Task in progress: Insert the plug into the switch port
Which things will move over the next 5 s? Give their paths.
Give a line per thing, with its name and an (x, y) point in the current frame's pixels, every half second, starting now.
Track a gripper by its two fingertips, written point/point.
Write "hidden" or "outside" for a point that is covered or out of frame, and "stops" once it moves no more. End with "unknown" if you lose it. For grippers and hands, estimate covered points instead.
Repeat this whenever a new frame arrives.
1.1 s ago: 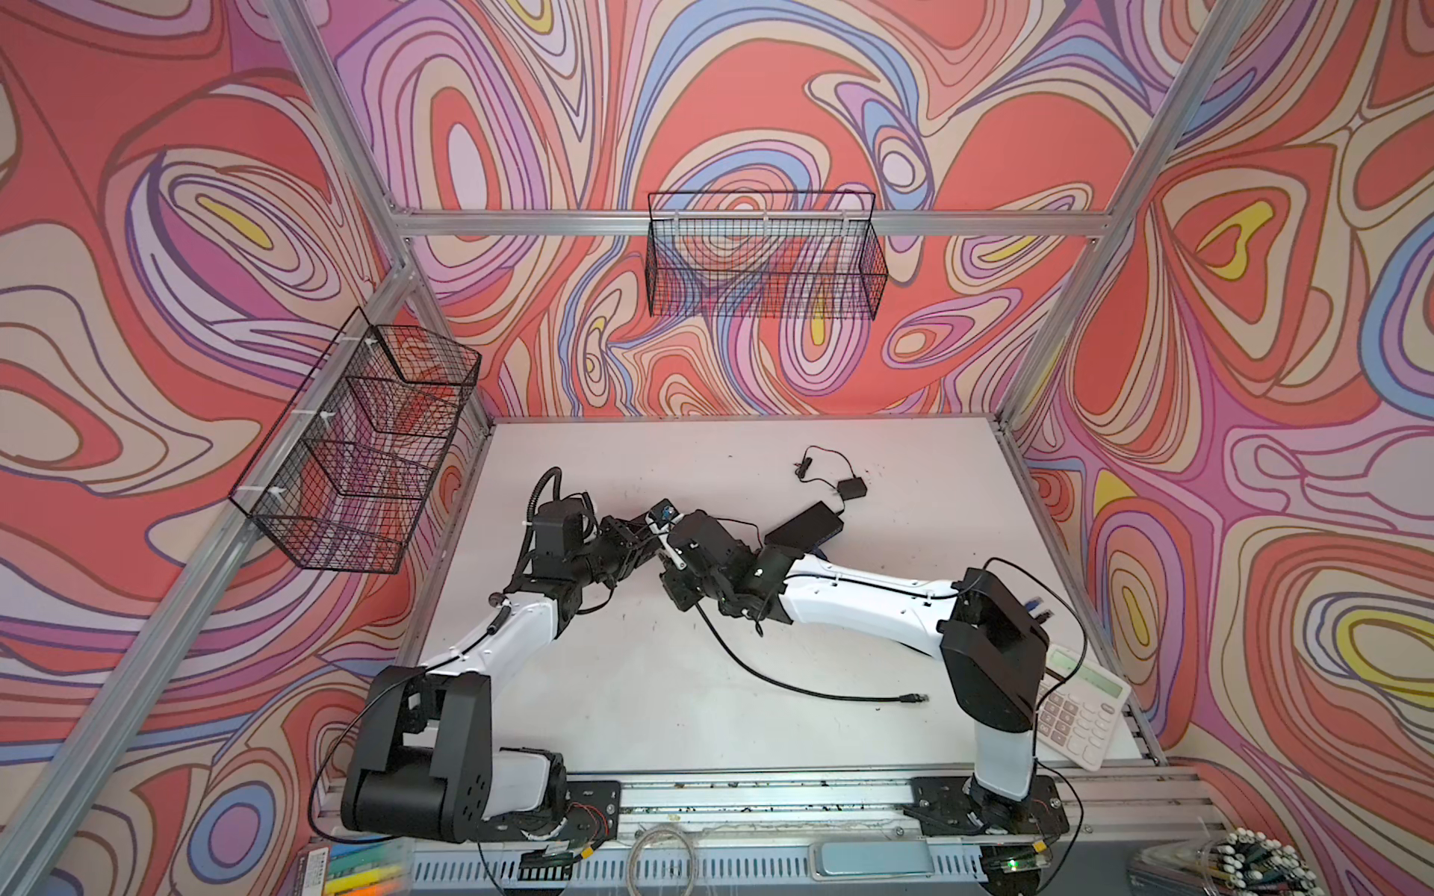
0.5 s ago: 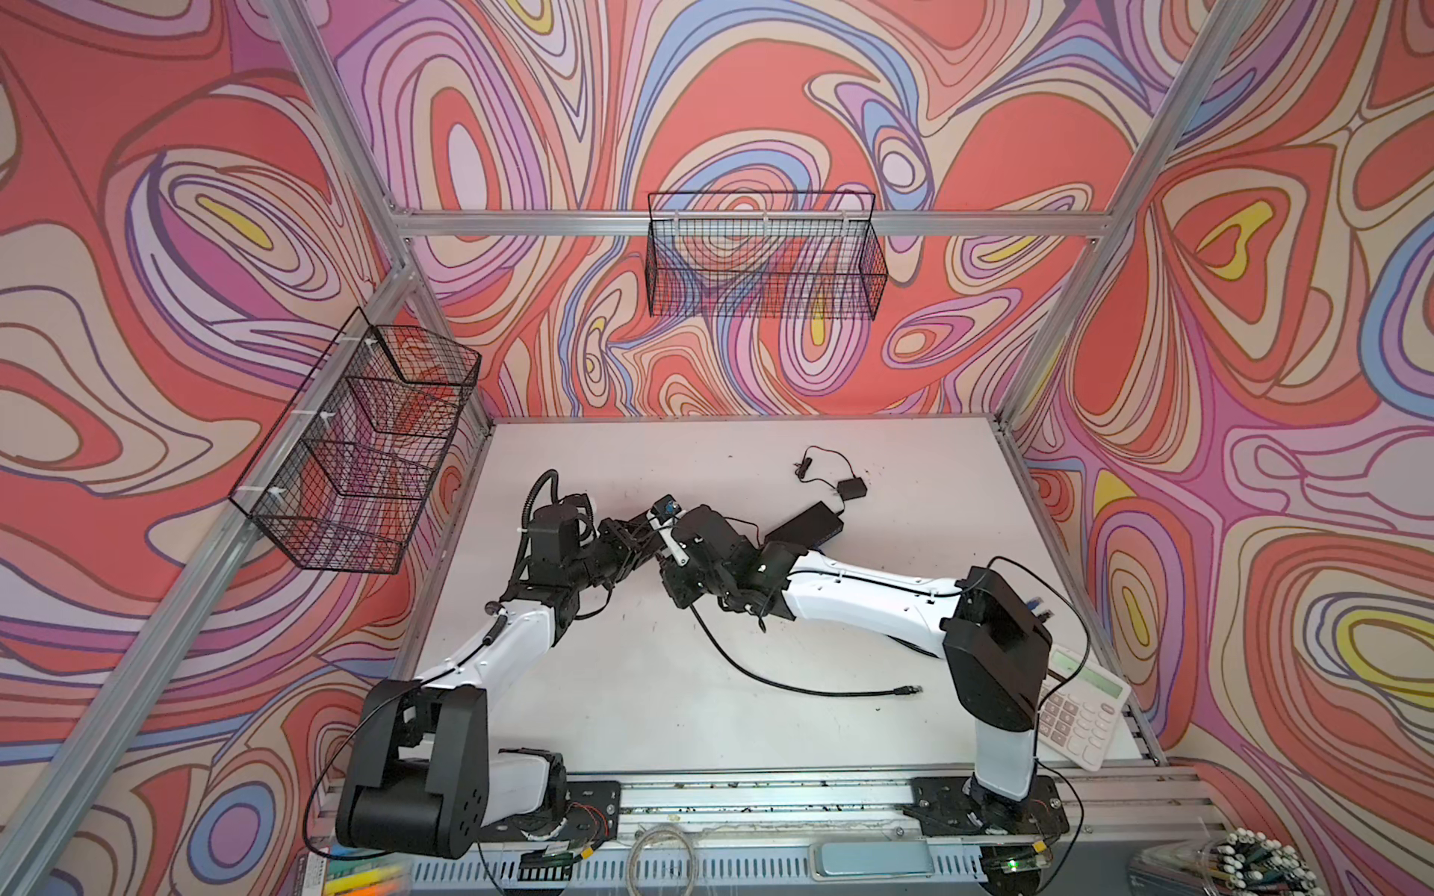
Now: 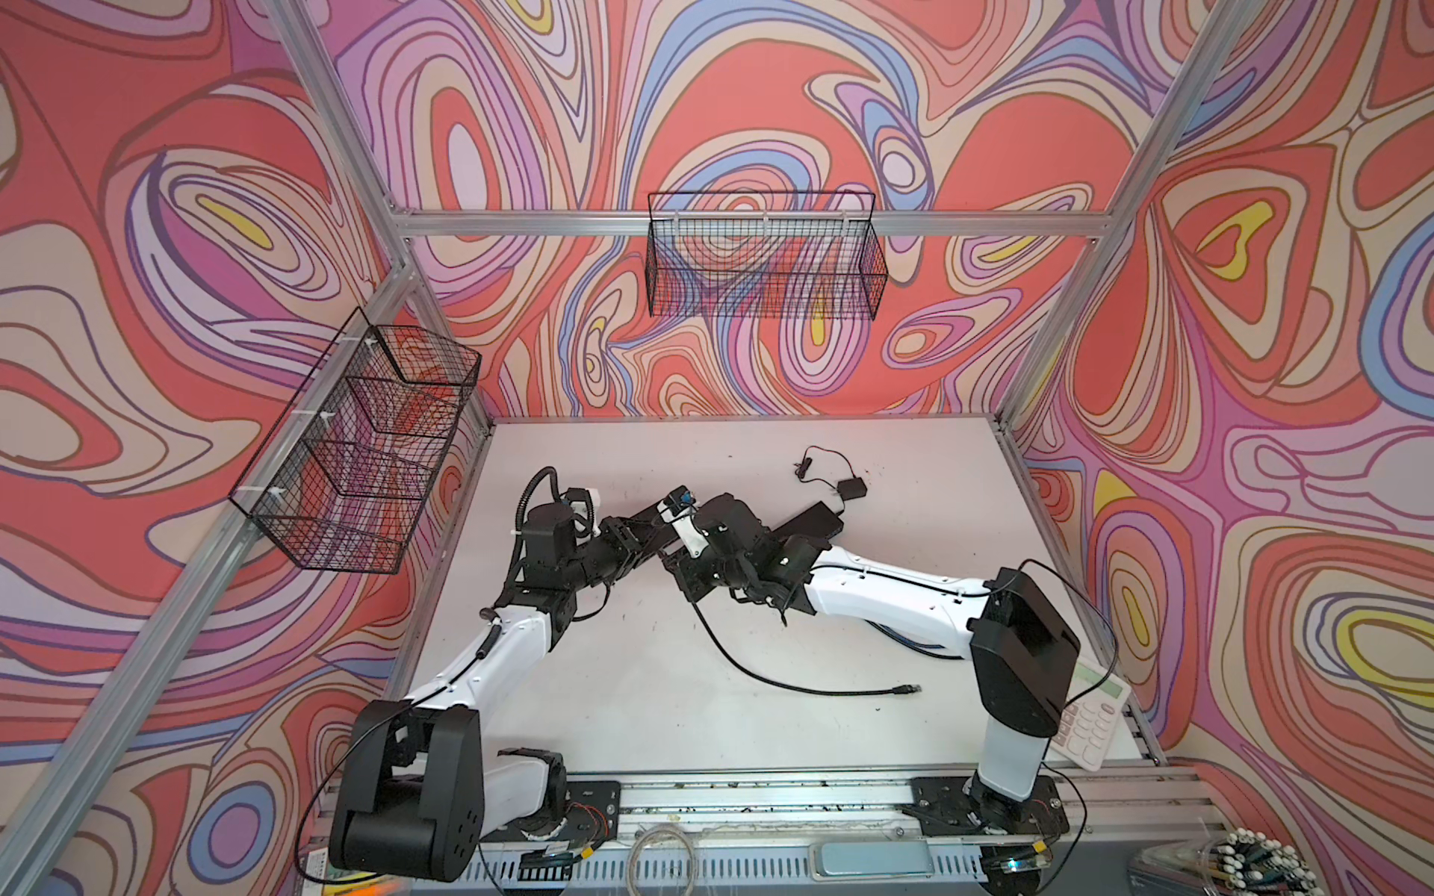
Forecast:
black network switch: (652, 526) (653, 526) (654, 526) (654, 526) (654, 523) (654, 522) (652, 526) (639, 531) (616, 526) (607, 513) (609, 506)
black ethernet cable: (773, 681) (772, 680) (771, 679) (770, 678) (769, 677) (767, 676) (760, 675) (746, 669) (730, 650) (724, 627) (724, 615)
robot's left gripper: (656, 535)/(661, 526) (659, 534)/(665, 526) (660, 537)/(667, 529) (659, 536)/(666, 529) (657, 535)/(665, 527) (652, 531)/(659, 523) (657, 530)/(664, 522) (621, 551)/(628, 541) (602, 542)/(607, 532) (606, 521)/(609, 511) (604, 522)/(611, 504)
robot's right gripper: (666, 562)/(668, 561) (666, 561)/(669, 560) (666, 560)/(668, 559) (664, 558)/(666, 557) (663, 555)/(665, 554) (658, 552)/(660, 551) (656, 548)/(663, 545) (684, 537)/(699, 529) (700, 557)/(717, 549) (720, 572)/(739, 564) (751, 577)/(773, 570)

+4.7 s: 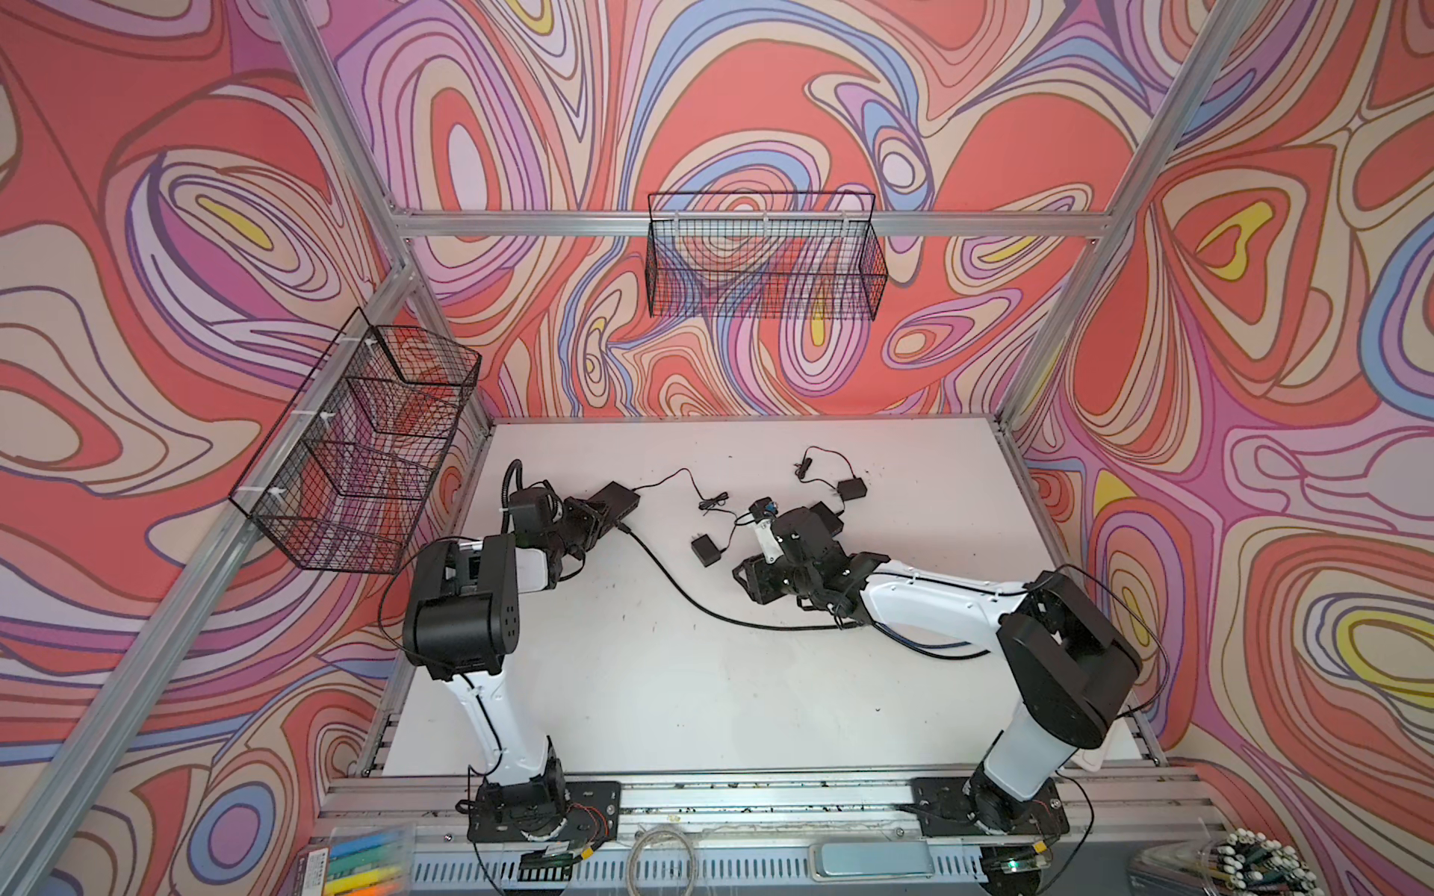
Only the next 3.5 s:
robot's left gripper: (606, 516)/(610, 505) (600, 528)/(611, 506) (581, 541)/(604, 500) (558, 582)/(587, 537) (501, 562)/(545, 520) (507, 563)/(559, 535) (524, 564)/(578, 547) (532, 552)/(586, 542)
robot's right gripper: (735, 574)/(754, 565) (755, 581)/(777, 574) (758, 594)/(783, 586) (747, 594)/(793, 581) (832, 511)/(882, 517) (935, 506)/(991, 524) (912, 529)/(967, 537) (902, 533)/(955, 536)

